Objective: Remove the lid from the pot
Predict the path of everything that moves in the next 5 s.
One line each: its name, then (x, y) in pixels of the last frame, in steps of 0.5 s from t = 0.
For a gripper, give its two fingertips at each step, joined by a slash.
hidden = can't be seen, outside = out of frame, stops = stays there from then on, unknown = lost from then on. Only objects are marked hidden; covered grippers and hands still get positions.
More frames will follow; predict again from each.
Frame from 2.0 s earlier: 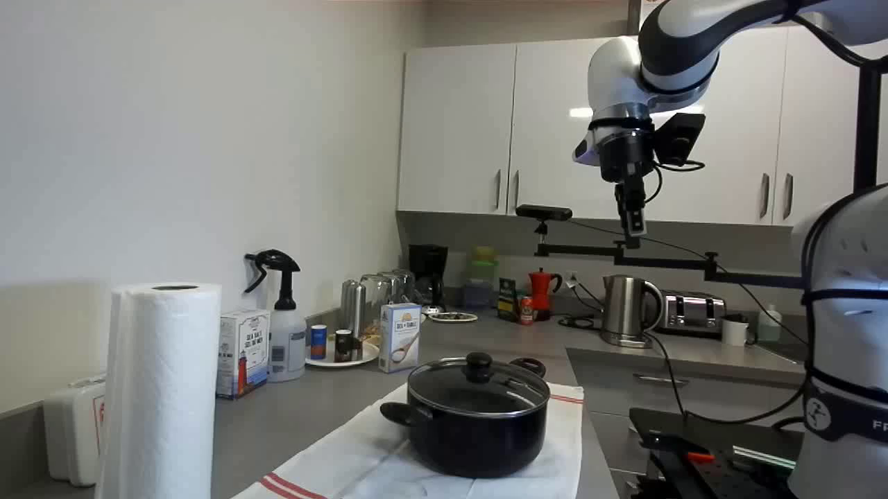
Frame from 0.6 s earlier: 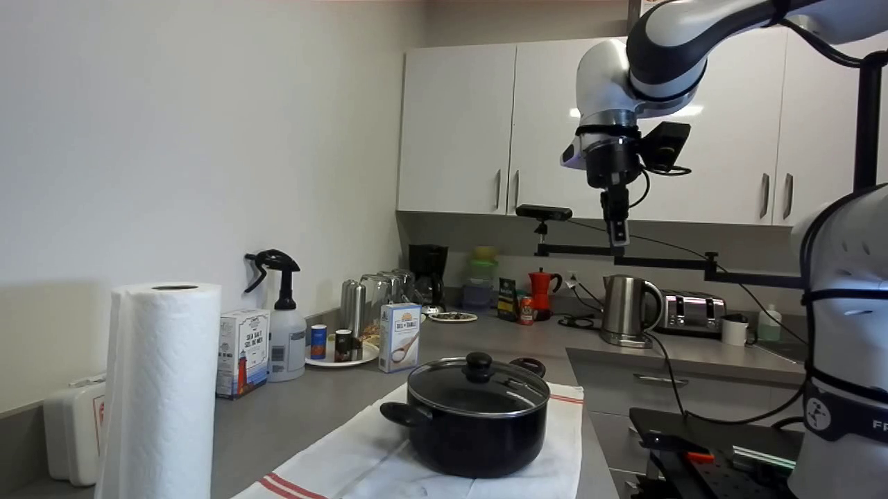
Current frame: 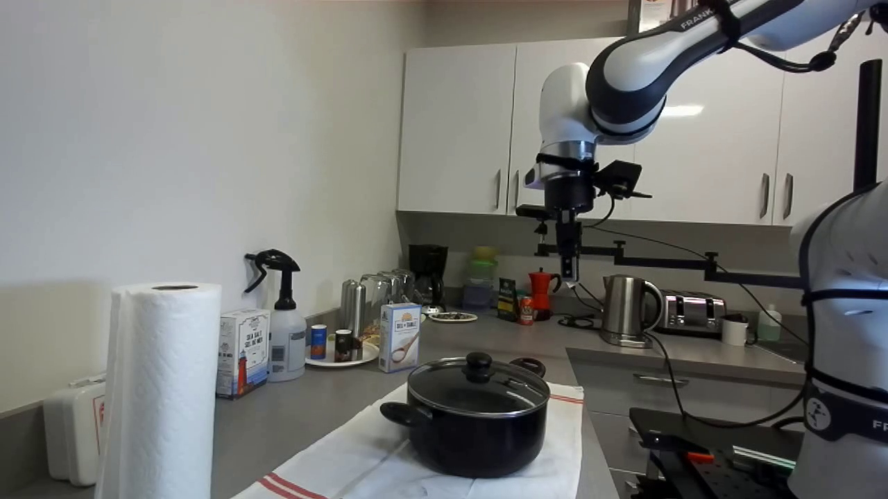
gripper: (570, 281)/(566, 283) (538, 299)/(529, 307) (514, 315)/(502, 326) (502, 333)/(489, 346) (495, 345)/(481, 359) (492, 350)/(477, 364) (491, 353)/(476, 366) (488, 361)/(479, 368) (488, 360)/(479, 368) (488, 349)/(480, 356) (490, 343)/(484, 351)

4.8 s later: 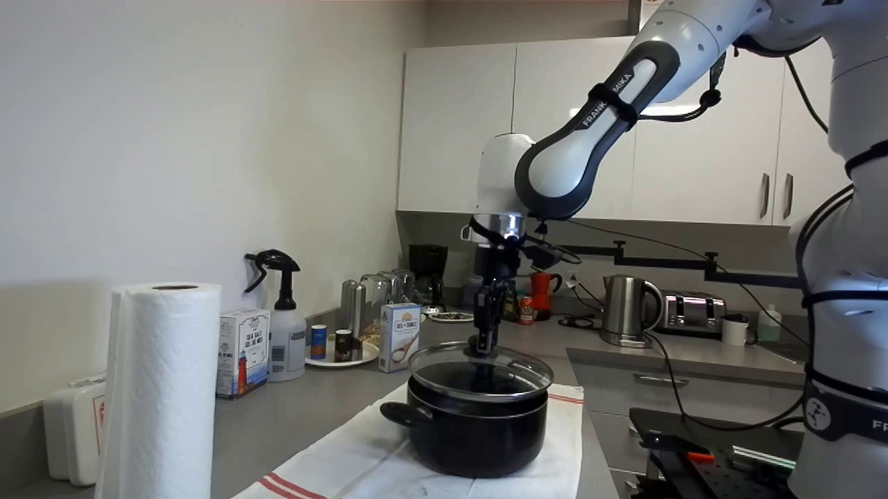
glass pot lid with black knob: (481, 370) (481, 384) (484, 404) (495, 442) (499, 477) (487, 498) (474, 498) (463, 498) (452, 498) stops
gripper: (490, 344)/(483, 351) (489, 346)/(486, 356) (489, 362)/(491, 376) (495, 390)/(506, 410) (498, 422)/(515, 448) (485, 454)/(502, 483) (472, 469)/(486, 498) (457, 482)/outside outside stops

